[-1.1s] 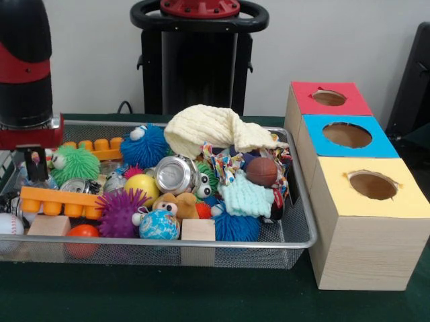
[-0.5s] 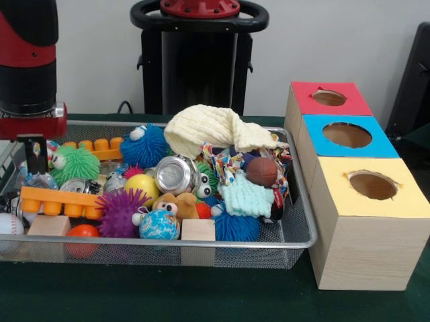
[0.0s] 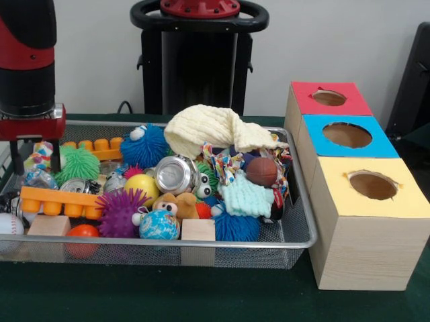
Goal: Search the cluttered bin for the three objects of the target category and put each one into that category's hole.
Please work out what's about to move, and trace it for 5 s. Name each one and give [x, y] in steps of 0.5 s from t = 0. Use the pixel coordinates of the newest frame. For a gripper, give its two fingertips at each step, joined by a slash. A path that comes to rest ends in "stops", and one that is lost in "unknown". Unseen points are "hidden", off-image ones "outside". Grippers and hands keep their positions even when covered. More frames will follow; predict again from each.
gripper: [51, 174]/[23, 176] [37, 170]/[10, 171] [41, 168]/[14, 170] [42, 169]/[16, 171] [46, 172]/[19, 175] [55, 178]/[29, 185] [71, 185]/[47, 194] [72, 185]/[48, 194] [70, 184]/[45, 193] [55, 185]/[30, 194] [32, 187]/[7, 197]

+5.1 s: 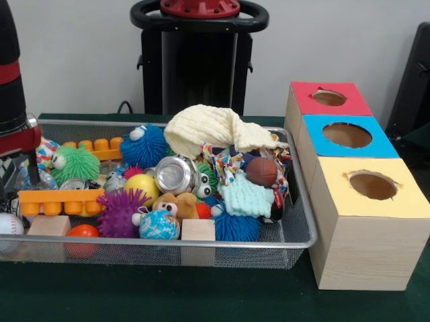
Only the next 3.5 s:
gripper: [31, 187]/[6, 197] [27, 190]/[2, 200] [22, 188]/outside [25, 184]/[0, 194] [30, 180]/[6, 190] [31, 180]/[7, 191] [30, 179]/[9, 193] [24, 178]/[4, 195]

